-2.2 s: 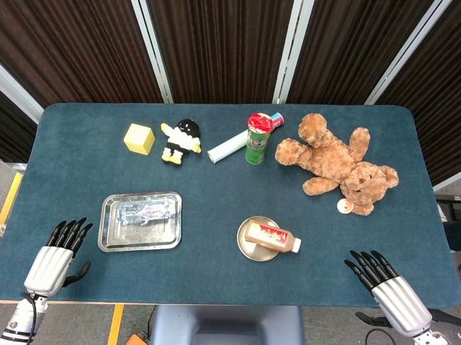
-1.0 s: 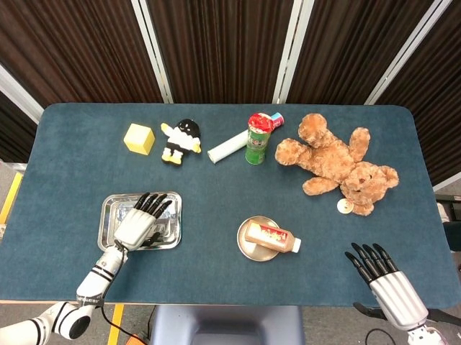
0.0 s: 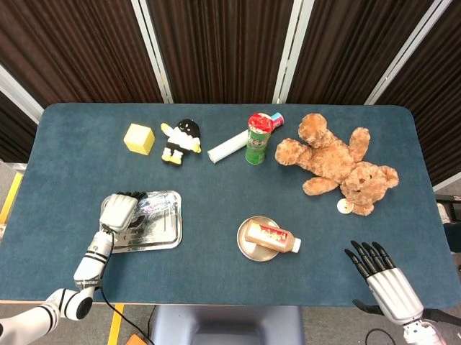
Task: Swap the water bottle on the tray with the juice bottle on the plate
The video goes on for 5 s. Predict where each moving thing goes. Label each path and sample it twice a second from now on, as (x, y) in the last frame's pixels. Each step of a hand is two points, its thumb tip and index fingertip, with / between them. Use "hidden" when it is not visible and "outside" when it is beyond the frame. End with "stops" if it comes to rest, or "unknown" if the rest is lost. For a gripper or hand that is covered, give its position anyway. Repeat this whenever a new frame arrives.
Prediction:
clear water bottle: (146, 207) (182, 183) (212, 181) (220, 184) stops
juice bottle with red label: (272, 237) (272, 237) (272, 237) (272, 237) (272, 237) (272, 237) (272, 239) (271, 240) (260, 244) (234, 259) (214, 266)
left robot hand: (144, 217)/(147, 196) (174, 195)/(181, 173) (205, 191)/(215, 168) (209, 191)/(221, 164) (164, 212)/(174, 181) (110, 236)/(116, 201) (94, 240)/(99, 204) (93, 239)/(97, 203) (91, 238)/(93, 202) stops
right robot hand: (353, 300)/(344, 249) (357, 290)/(352, 239) (357, 285)/(352, 235) (353, 286)/(347, 236) (325, 280)/(319, 230) (281, 268)/(277, 222) (262, 255)/(260, 220) (260, 250)/(261, 220) (252, 256)/(250, 223) (229, 272)/(220, 240) (215, 281)/(197, 242)

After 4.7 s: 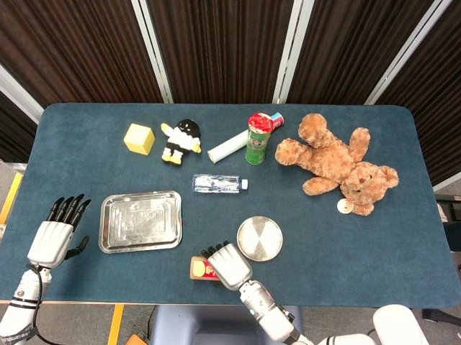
clear water bottle: (220, 184) (220, 184) (220, 184) (220, 184) (220, 191) (219, 190) (220, 196) (264, 221) (281, 238) (277, 235) (274, 244)
left robot hand: (88, 236)/(91, 200) (88, 236)/(92, 200) (89, 237)/(93, 201) (82, 232)/(84, 197) (80, 232)/(82, 195) (81, 231)/(82, 195) (86, 235)/(89, 200) (90, 239)/(95, 203) (91, 239)/(95, 203) (89, 238)/(92, 202) (96, 244)/(102, 209)
right robot hand: (213, 282)/(202, 252) (216, 268)/(197, 225) (215, 218)/(204, 174) (212, 199)/(203, 157) (212, 201)/(209, 170) (211, 198)/(209, 170) (214, 206)/(211, 174) (258, 231)/(254, 200) (275, 248)/(268, 218) (269, 251)/(251, 212) (279, 259)/(263, 213)

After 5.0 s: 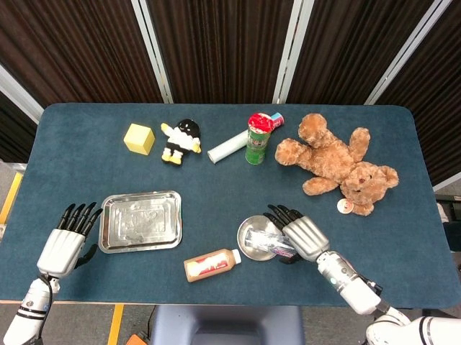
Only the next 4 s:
juice bottle with red label: (212, 265) (212, 265) (212, 265) (212, 265) (213, 265) (208, 252) (176, 224) (153, 214) (148, 214)
left robot hand: (96, 244)/(102, 209) (133, 271)/(149, 239) (191, 294)/(213, 260) (208, 289)/(228, 255) (207, 284)/(225, 251) (201, 269)/(216, 236) (171, 241)/(185, 209) (146, 230)/(162, 201) (136, 228)/(153, 201)
right robot hand: (279, 259)/(263, 213) (328, 271)/(324, 221) (341, 264)/(343, 213) (340, 267)/(340, 215) (340, 268)/(339, 216) (340, 269)/(338, 217) (337, 272)/(334, 222) (334, 275)/(330, 225) (333, 277)/(328, 227)

